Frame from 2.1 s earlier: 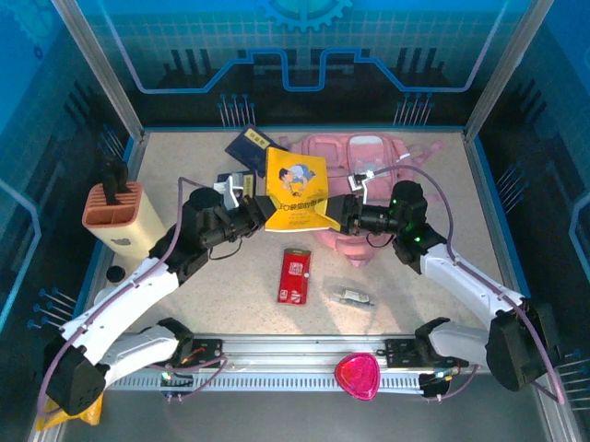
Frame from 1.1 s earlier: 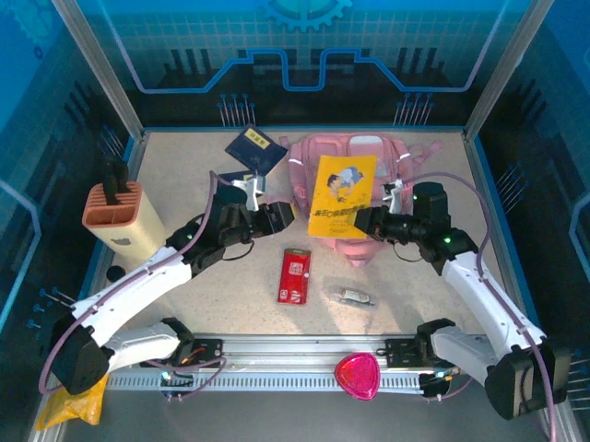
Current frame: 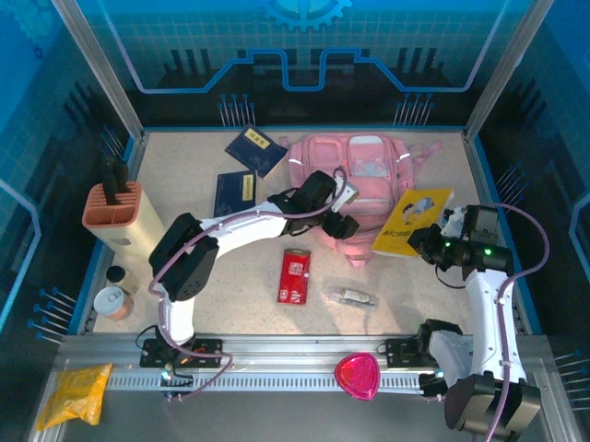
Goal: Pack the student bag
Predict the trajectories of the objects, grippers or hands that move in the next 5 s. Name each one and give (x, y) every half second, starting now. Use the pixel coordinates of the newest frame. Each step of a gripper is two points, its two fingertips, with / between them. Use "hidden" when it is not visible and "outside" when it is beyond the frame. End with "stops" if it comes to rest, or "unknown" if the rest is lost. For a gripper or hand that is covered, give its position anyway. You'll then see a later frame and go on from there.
yellow picture book: (412, 222) (411, 220) (410, 220) (412, 220) (410, 223) (407, 227) (369, 206) (360, 194) stops
robot's left gripper: (338, 210)/(354, 226) (349, 202)/(365, 223) (357, 210)/(359, 211) (360, 190)/(361, 192) (360, 174)/(361, 175) (359, 164)/(360, 165) stops
robot's right gripper: (409, 239)/(411, 242) (408, 238)/(410, 240) (408, 237)/(410, 239) (411, 239)/(413, 241) (400, 238)/(402, 240) (402, 244)/(404, 246) (371, 222)/(373, 224) (360, 213)/(361, 215) (362, 209)/(375, 220) (360, 234)/(368, 237) (360, 233)/(360, 233)

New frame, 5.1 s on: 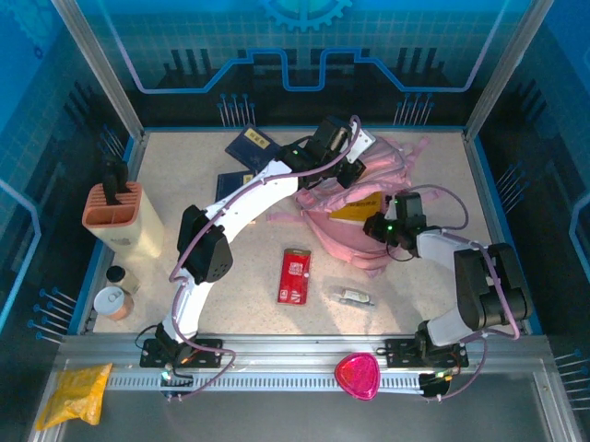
navy book with long yellow label: (235, 197) (235, 197) (235, 197) (235, 197) (235, 197) (235, 197) (236, 201) (240, 218) (244, 236) (247, 250) (245, 250)
robot's left gripper: (360, 167)/(361, 168) (360, 167)/(361, 168) (359, 168)/(360, 169) (348, 194)/(360, 201) (296, 209)/(315, 211) (247, 221)/(269, 217) (248, 211)/(265, 205) (247, 212)/(260, 205) (248, 245)/(261, 235) (241, 265)/(255, 253) (218, 254)/(235, 244)
robot's right gripper: (365, 227)/(365, 227) (374, 213)/(376, 214) (385, 222)/(397, 230) (392, 224)/(413, 233) (357, 236)/(381, 239) (315, 251)/(341, 246) (303, 235)/(330, 231) (298, 233)/(326, 228) (296, 241)/(321, 236) (293, 248)/(317, 243) (269, 256)/(294, 253)

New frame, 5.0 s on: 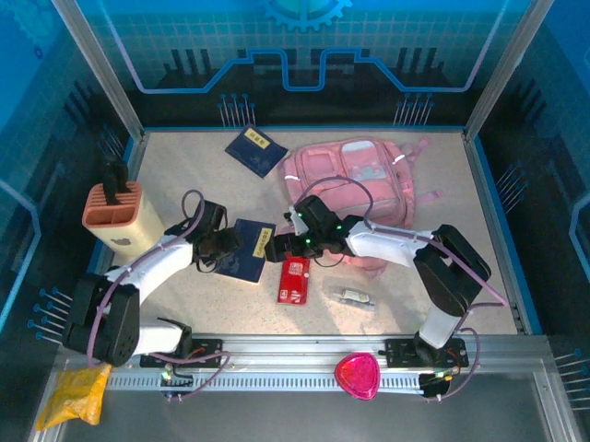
navy book with long yellow label: (245, 250) (250, 253) (254, 254) (254, 254) (254, 254) (252, 254) (251, 254) (251, 252) (251, 252) (251, 247) (254, 241)
robot's left gripper: (218, 254)/(235, 244) (220, 260)/(240, 250) (230, 281)/(246, 272) (227, 274)/(242, 265) (228, 278)/(243, 269) (229, 279)/(241, 271) (229, 279)/(241, 272) (230, 279)/(240, 272) (229, 278)/(241, 271) (225, 271)/(240, 257) (234, 268)/(242, 257)
robot's right gripper: (269, 256)/(294, 253) (259, 248)/(286, 246) (255, 242)/(279, 239) (267, 255)/(283, 254) (266, 260)/(281, 258) (264, 260)/(276, 259) (265, 258)/(272, 257) (260, 257)/(266, 257) (263, 258)/(263, 258) (261, 247)/(261, 247) (262, 241)/(262, 241)

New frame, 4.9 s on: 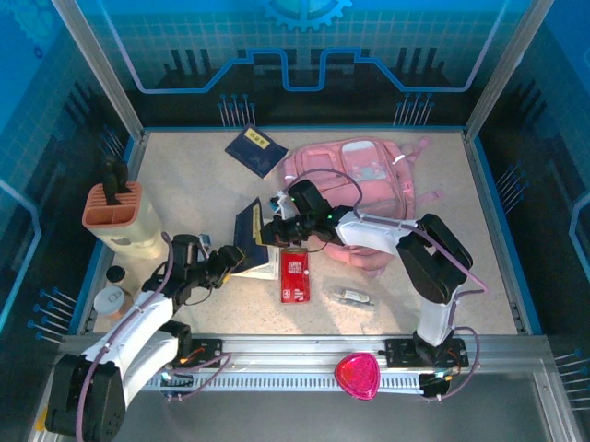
navy book with long yellow label: (254, 242) (253, 238) (253, 238) (255, 227) (259, 208) (279, 198) (295, 192) (320, 196) (377, 211) (389, 217) (400, 223)
robot's left gripper: (233, 269)/(243, 256) (236, 262)/(241, 255) (242, 259)/(244, 255) (240, 252)/(241, 251) (250, 230)/(251, 229) (271, 219)/(272, 218) (283, 219)/(284, 218) (295, 225)/(304, 219) (323, 215)/(338, 221) (344, 215)/(358, 230) (353, 213)/(359, 222)
robot's right gripper: (259, 242)/(259, 242) (267, 243)/(267, 243) (267, 244)/(267, 244) (266, 241)/(278, 246) (277, 220)/(290, 233) (292, 209)/(297, 221) (303, 213)/(305, 216) (327, 220)/(328, 220) (378, 233)/(379, 234) (401, 244)/(402, 245) (402, 247)/(404, 248)

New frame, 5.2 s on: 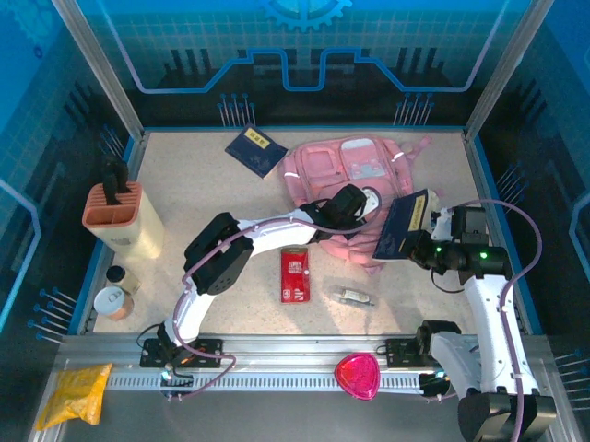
navy book with long yellow label: (405, 226) (411, 221) (401, 222) (368, 214) (361, 200) (360, 198) (360, 199) hidden hidden hidden hidden
robot's left gripper: (356, 214)/(357, 215) (350, 192)/(352, 193) (350, 162)/(352, 163) (351, 163)/(353, 164) (351, 164)/(353, 165) (351, 164)/(352, 165) (352, 164)/(353, 165) (352, 164)/(353, 165) (350, 168)/(352, 169) (344, 187)/(355, 192) (294, 178)/(310, 177)
robot's right gripper: (402, 248)/(404, 249) (410, 244)/(412, 245) (401, 248)/(403, 249) (367, 231)/(368, 232) (361, 215)/(365, 219) (371, 222)/(387, 230) (364, 236)/(366, 236) (368, 213)/(372, 215) (378, 220)/(390, 225) (374, 222)/(394, 228) (334, 237)/(362, 236)

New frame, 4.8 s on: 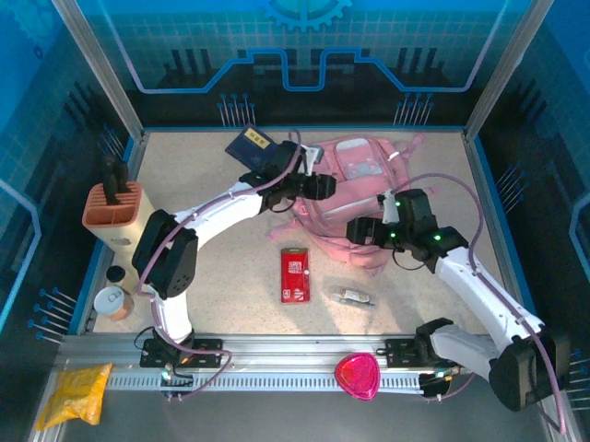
navy book with short yellow label: (256, 151) (256, 151) (256, 152) (254, 155) (250, 167) (245, 185) (242, 199) (239, 202) (235, 230) (233, 254) (233, 263)
robot's left gripper: (319, 183)/(333, 186) (273, 183)/(287, 179) (262, 166)/(272, 161) (260, 173)/(268, 167) (244, 197)/(254, 190) (232, 232)/(245, 226) (247, 208)/(260, 203) (245, 214)/(257, 207) (239, 247)/(251, 241) (232, 283)/(245, 277) (207, 276)/(222, 267)
robot's right gripper: (349, 230)/(374, 233) (329, 241)/(357, 238) (325, 238)/(354, 234) (324, 235)/(353, 231) (327, 234)/(355, 230) (327, 241)/(355, 235) (323, 244)/(350, 238) (319, 242)/(346, 237) (315, 248)/(342, 242) (300, 270)/(326, 259) (270, 276)/(290, 267)

